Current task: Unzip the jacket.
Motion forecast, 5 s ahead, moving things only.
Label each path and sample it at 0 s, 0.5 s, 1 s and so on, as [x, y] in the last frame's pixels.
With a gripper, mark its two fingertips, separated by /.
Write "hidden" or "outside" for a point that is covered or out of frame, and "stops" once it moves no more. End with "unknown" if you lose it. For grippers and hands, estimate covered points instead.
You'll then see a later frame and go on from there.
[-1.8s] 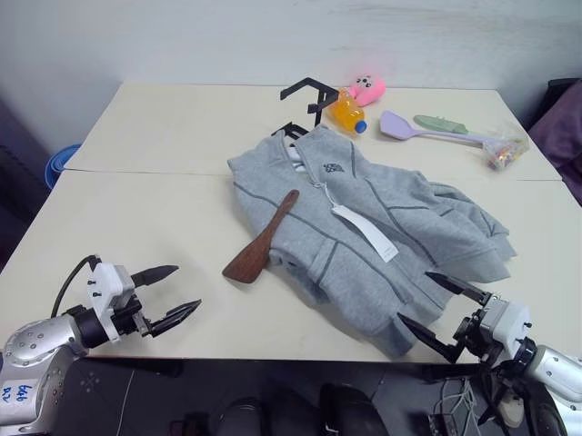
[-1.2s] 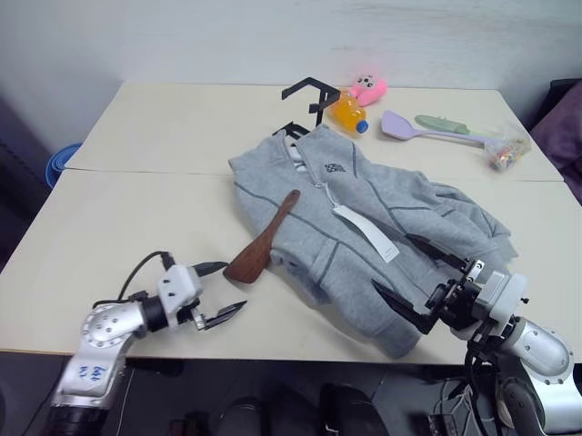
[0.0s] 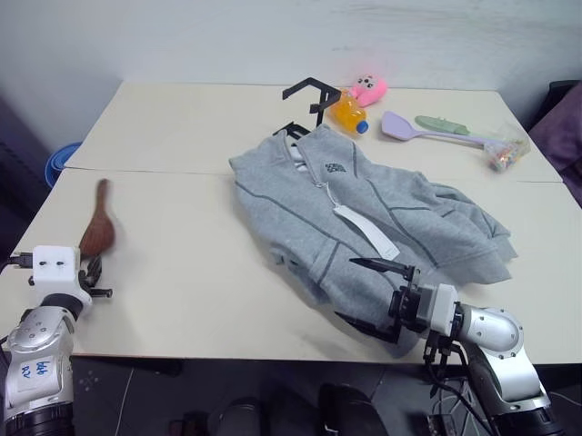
gray zip-up jacket: [368, 232] [369, 231] [371, 228] [374, 227] [333, 292] [334, 305] stops
paper zipper tag: [368, 231] [369, 230] [372, 228] [374, 228] [346, 290] [362, 297] [361, 298] [358, 300] [359, 301] stops
left gripper: [94, 256]/[99, 253] [146, 192]/[182, 226] [272, 192]/[275, 224] [266, 219]/[270, 227] [210, 361]/[217, 378] [240, 378]/[252, 393] [233, 341]/[232, 369] [218, 310]/[216, 352] [207, 313]/[207, 360] [218, 303]/[218, 350] [252, 289]/[251, 339]
right gripper: [348, 260]/[334, 312] [352, 259]/[335, 300] [345, 258]/[336, 272] [371, 257]/[366, 266] [378, 330]/[376, 343] [412, 336]/[414, 352] [429, 294]/[427, 309] [441, 246]/[440, 252] [443, 220]/[438, 230] [404, 248]/[398, 281] [364, 281]/[360, 332]

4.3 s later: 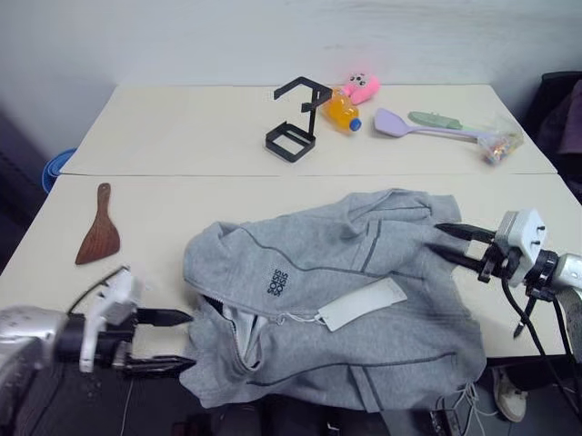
paper zipper tag: [362, 302] [366, 304] [358, 302] [353, 300] [349, 298] [369, 296] [371, 292] [361, 286] [361, 288] [362, 289] [355, 290]
left gripper: [194, 318]/[196, 362] [255, 281]/[251, 332] [247, 302]/[251, 349] [247, 287]/[247, 336] [253, 281]/[251, 331] [255, 296]/[255, 342] stops
right gripper: [434, 225]/[425, 244] [359, 282]/[359, 336] [372, 279]/[361, 325] [354, 270]/[346, 318] [336, 264]/[333, 310] [337, 277]/[335, 293] [374, 282]/[377, 292] [458, 255]/[457, 260] [420, 265]/[407, 292] [397, 271]/[385, 302] [366, 278]/[357, 305]

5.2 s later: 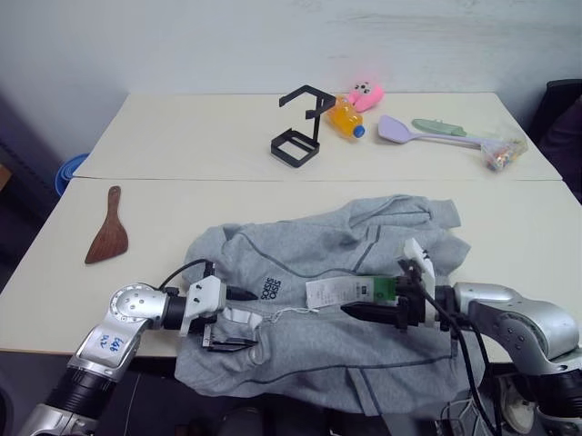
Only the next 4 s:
gray zip-up jacket: [333, 307] [333, 307] [336, 308] [342, 309] [348, 311] [349, 309] [339, 299] [337, 304] [340, 304]
wooden spatula: [109, 233] [109, 233] [112, 232] [116, 231] [114, 235] [111, 238] [101, 245] [95, 243] [91, 233]
paper zipper tag: [351, 291] [348, 286] [427, 246] [521, 236] hidden hidden hidden [537, 258] [547, 277]
left gripper: [258, 297]/[258, 342] [260, 297]/[260, 342] [262, 296]/[262, 341] [262, 295]/[263, 340] [257, 294]/[259, 342] [255, 297]/[255, 344] [249, 302]/[248, 347] [238, 299]/[238, 344] [198, 291]/[203, 334]
right gripper: [349, 282]/[340, 307] [350, 280]/[349, 282] [435, 239]/[433, 243] [537, 225]/[534, 229] outside outside outside [553, 234]/[533, 252] [482, 275]/[462, 331]

